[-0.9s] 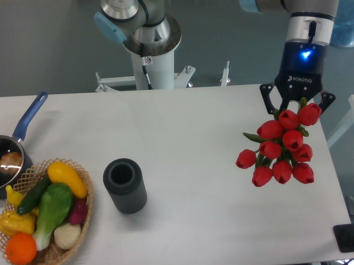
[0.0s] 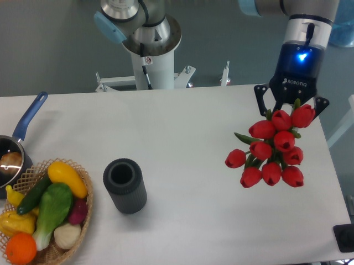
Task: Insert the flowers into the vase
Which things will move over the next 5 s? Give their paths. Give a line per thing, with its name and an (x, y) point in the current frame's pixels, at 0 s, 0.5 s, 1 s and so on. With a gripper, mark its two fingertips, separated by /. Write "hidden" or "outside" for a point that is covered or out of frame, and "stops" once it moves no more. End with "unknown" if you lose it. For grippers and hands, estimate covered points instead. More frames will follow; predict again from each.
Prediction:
red tulip bouquet: (271, 146) (228, 153) (182, 156) (140, 143) (110, 129) (93, 120) (91, 120) (95, 125) (98, 130) (102, 136) (103, 142)
gripper: (284, 144)/(268, 140) (256, 157)/(241, 150) (198, 169)/(185, 159) (155, 157)/(144, 146) (129, 147)/(120, 137) (104, 135)/(96, 123) (103, 138)/(96, 125) (109, 142)/(101, 129) (111, 144)/(103, 131) (113, 151)/(105, 137) (115, 153)/(107, 140)

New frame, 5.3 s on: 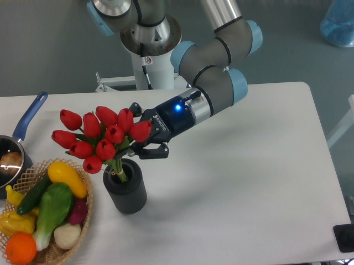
red tulip bouquet: (104, 144) (108, 152) (110, 155) (110, 158) (112, 162) (113, 165) (112, 167) stops
gripper: (116, 157)/(108, 145) (122, 163)/(114, 151) (122, 165)/(114, 153) (123, 168)/(115, 156) (125, 171)/(117, 159) (126, 173)/(117, 160) (129, 176)/(117, 157) (138, 180)/(118, 151) (153, 180)/(133, 153) (195, 178)/(169, 154) (259, 154)/(225, 138)

